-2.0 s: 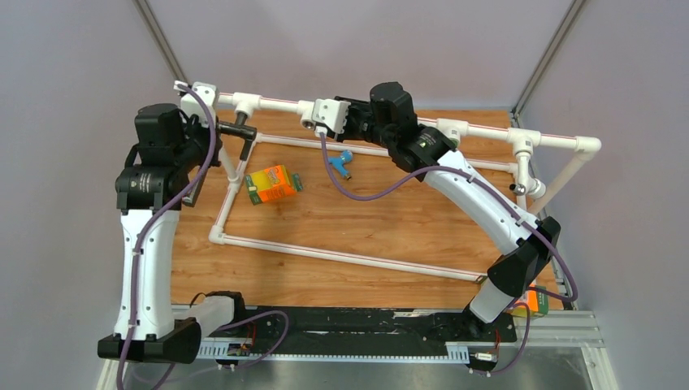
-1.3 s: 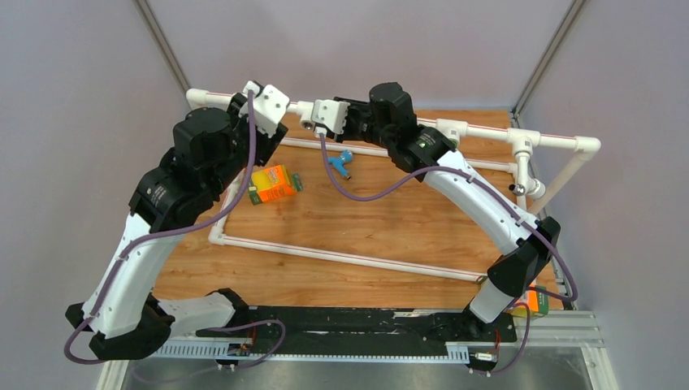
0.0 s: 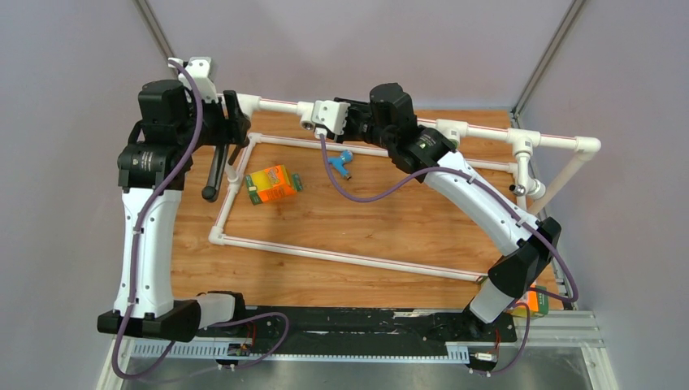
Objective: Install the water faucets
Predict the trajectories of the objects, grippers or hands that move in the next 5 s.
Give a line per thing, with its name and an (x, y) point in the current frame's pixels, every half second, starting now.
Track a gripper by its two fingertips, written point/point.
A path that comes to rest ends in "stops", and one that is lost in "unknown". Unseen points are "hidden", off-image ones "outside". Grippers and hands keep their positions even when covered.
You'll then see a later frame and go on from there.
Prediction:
dark metal faucet with long spout: (224, 154) (219, 152) (235, 162) (238, 165) (237, 165) (231, 164) (224, 159) (218, 157) stops
robot's left gripper: (223, 121)/(249, 122) (236, 122)/(246, 126) (271, 125)/(292, 138) (238, 113)/(271, 118) (210, 120)/(237, 114) (237, 117)/(252, 116) (266, 131)/(277, 132) (266, 141)/(283, 141) (211, 97)/(237, 93) (208, 124)/(228, 116) (227, 121)/(235, 119)

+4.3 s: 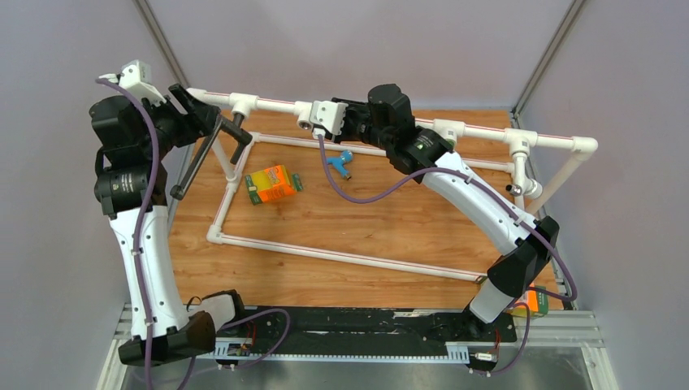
dark metal faucet with long spout: (212, 154) (215, 154) (222, 158) (229, 163) (229, 163) (229, 163) (229, 162) (223, 160) (219, 156) stops
robot's left gripper: (196, 116)/(218, 108) (223, 121)/(230, 119) (241, 119)/(258, 120) (264, 141)/(280, 141) (227, 102)/(252, 98) (211, 125)/(236, 118) (223, 123)/(235, 122) (234, 120)/(244, 123) (265, 127)/(285, 144) (268, 135)/(291, 147) (199, 106)/(225, 101)

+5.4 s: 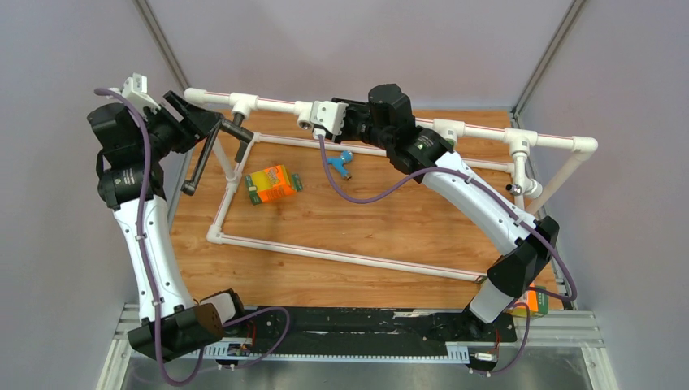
dark metal faucet with long spout: (216, 152) (218, 152) (226, 154) (227, 154) (226, 154) (225, 154) (227, 154) stops
robot's left gripper: (206, 126)/(221, 114) (222, 117)/(228, 115) (241, 112)/(258, 113) (249, 109)/(267, 111) (238, 111)/(261, 112) (245, 126)/(270, 132) (218, 112)/(248, 119) (229, 121)/(244, 128) (237, 125)/(246, 131) (250, 128)/(263, 136) (237, 121)/(267, 133)

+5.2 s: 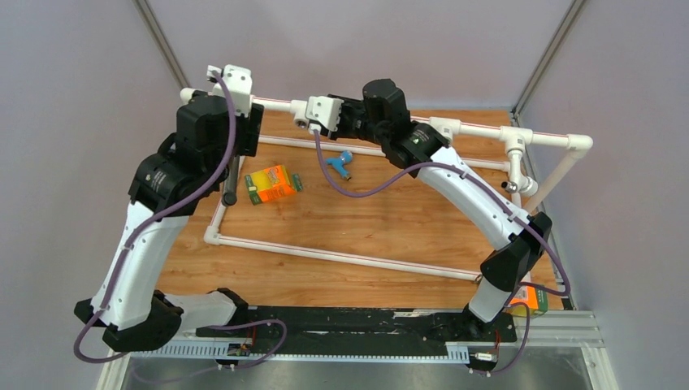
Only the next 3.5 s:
robot's left gripper: (217, 120)/(249, 127) (234, 139)/(251, 143) (235, 139)/(245, 141) (194, 116)/(230, 118) (138, 159)/(173, 150) (139, 197)/(168, 189) (153, 208)/(180, 201) (186, 212)/(213, 207)
robot's right gripper: (327, 117)/(330, 105) (328, 117)/(330, 105) (328, 116)/(331, 104) (316, 124)/(326, 87) (357, 121)/(382, 80) (458, 148)/(507, 132) (523, 179)/(574, 176) (514, 188)/(562, 187)

